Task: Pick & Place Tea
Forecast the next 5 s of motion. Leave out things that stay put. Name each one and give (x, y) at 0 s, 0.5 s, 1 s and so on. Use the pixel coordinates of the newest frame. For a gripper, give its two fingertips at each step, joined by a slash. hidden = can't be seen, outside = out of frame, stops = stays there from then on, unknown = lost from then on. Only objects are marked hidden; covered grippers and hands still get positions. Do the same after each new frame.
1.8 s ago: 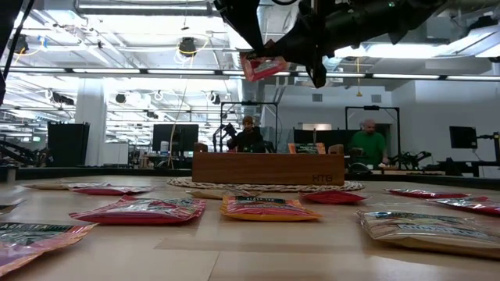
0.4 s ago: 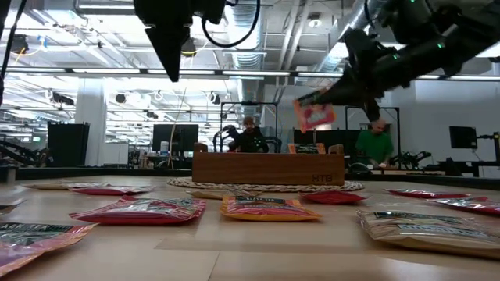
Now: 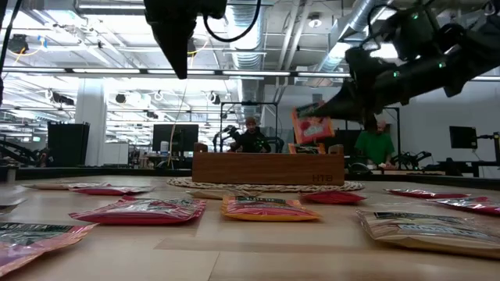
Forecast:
orange peach tea packet: (312, 123) (309, 136) (309, 141) (310, 151) (311, 162) stops
robot's left gripper: (184, 79)/(184, 79) (186, 79)/(187, 78) (186, 79)/(187, 78) (186, 79)/(187, 78) (186, 79)/(186, 78) (173, 80)/(173, 78) (149, 88)/(150, 85) (102, 61)/(101, 56) (63, 74)/(58, 68) (61, 63)/(55, 56) (61, 64)/(55, 58)
robot's right gripper: (314, 116)/(314, 116) (309, 126)/(309, 126) (309, 133)/(309, 133) (309, 133)/(311, 136) (314, 85)/(315, 92) (382, 8)/(373, 24) (365, 2)/(353, 19) (300, 32)/(292, 49) (280, 121)/(274, 133) (281, 161)/(278, 168) (270, 176)/(268, 179)

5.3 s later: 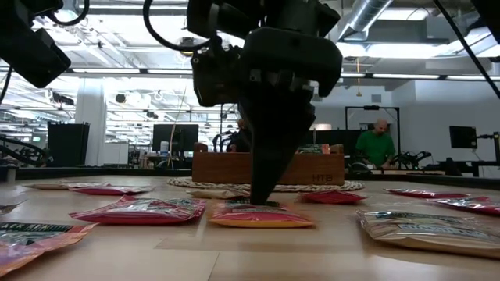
orange peach tea packet: (259, 215) (267, 209) (275, 203) (277, 203) (279, 202) (282, 200) (283, 190) (278, 157) (271, 87) (285, 83) (305, 96)
red tea packet: (333, 197) (333, 197) (333, 197) (333, 197) (333, 197) (334, 196) (337, 197) (344, 198) stops
robot's right gripper: (274, 221)/(271, 222) (277, 228)/(274, 227) (282, 209)/(279, 206) (272, 183)/(270, 181) (268, 190)/(265, 188) (286, 211)/(282, 208) (281, 211)/(281, 211) (279, 153)/(279, 154) (268, 65)/(268, 65) (293, 88)/(293, 88) (325, 82)/(325, 82)

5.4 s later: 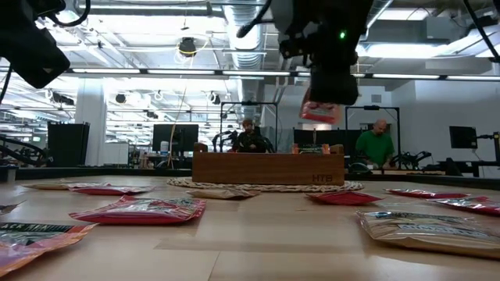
orange peach tea packet: (321, 105) (318, 119) (315, 133) (314, 139) (315, 142) (315, 144) (315, 146) (315, 148) stops
robot's right gripper: (321, 99)/(321, 99) (318, 111)/(318, 111) (319, 123)/(319, 123) (318, 131)/(318, 131) (313, 132)/(313, 132) (313, 132)/(313, 132) (314, 138)/(314, 138) (315, 140)/(315, 138) (314, 130)/(312, 122) (331, 66)/(330, 63) (403, 41)/(401, 43)

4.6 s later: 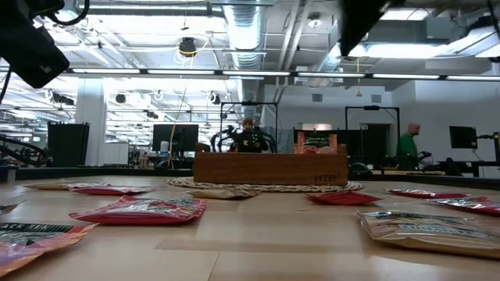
robot's left gripper: (60, 58)/(54, 51) (60, 57)/(54, 49) outside outside outside (69, 68)/(64, 43) (13, 39)/outside (32, 66)/(27, 40) (37, 117)/(33, 103) (41, 122)/(33, 99) (42, 126)/(31, 95)
robot's right gripper: (343, 57)/(342, 56) (414, 40)/(411, 43) (450, 87)/(447, 88) (416, 28)/(416, 32) (423, 11)/(422, 16) (465, 1)/(459, 9) (467, 18)/(460, 25) (419, 39)/(416, 43) (419, 18)/(414, 24) (417, 32)/(411, 38) (433, 12)/(427, 19)

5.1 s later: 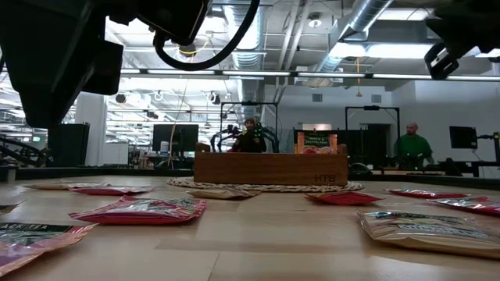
orange peach tea packet: (23, 244) (23, 244) (23, 244) (23, 244) (28, 240) (36, 192) (44, 117) (123, 50) (248, 40) (273, 80) (273, 81)
robot's left gripper: (44, 127)/(33, 95) (60, 146)/(47, 107) (19, 203)/outside outside outside (11, 263)/(11, 263) (4, 127)/(3, 127) outside (244, 31)/(244, 31) (266, 60)/(266, 60) (265, 61)/(265, 61)
robot's right gripper: (433, 15)/(426, 22) (431, 24)/(425, 30) (427, 29)/(421, 35) (425, 31)/(420, 37) (423, 32)/(418, 39) (420, 39)/(416, 45) (420, 38)/(416, 44) (429, 31)/(424, 38) (419, 27)/(413, 35) (355, 24)/(352, 29) (315, 49)/(309, 62)

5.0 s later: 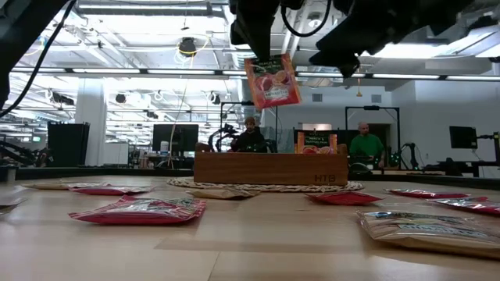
orange peach tea packet: (273, 81) (274, 81) (287, 70) (285, 69) (292, 68) (292, 69) (294, 72) (295, 92) (307, 80) (313, 85) (310, 102)
robot's left gripper: (265, 61)/(265, 61) (266, 61)/(266, 61) (280, 49)/(280, 49) (283, 46)/(283, 46) (284, 47)/(284, 47) (282, 48)/(282, 48) (264, 61)/(267, 54) (239, 1)/outside outside (220, 17)/outside (202, 32)/(200, 11)
robot's right gripper: (315, 49)/(309, 62) (294, 51)/(290, 64) (291, 54)/(288, 66) (290, 55)/(288, 63) (293, 52)/(293, 52) (293, 52)/(293, 52) (293, 56)/(293, 56) (295, 77)/(295, 77) (311, 64)/(311, 64) (317, 69)/(317, 69) (314, 95)/(314, 95)

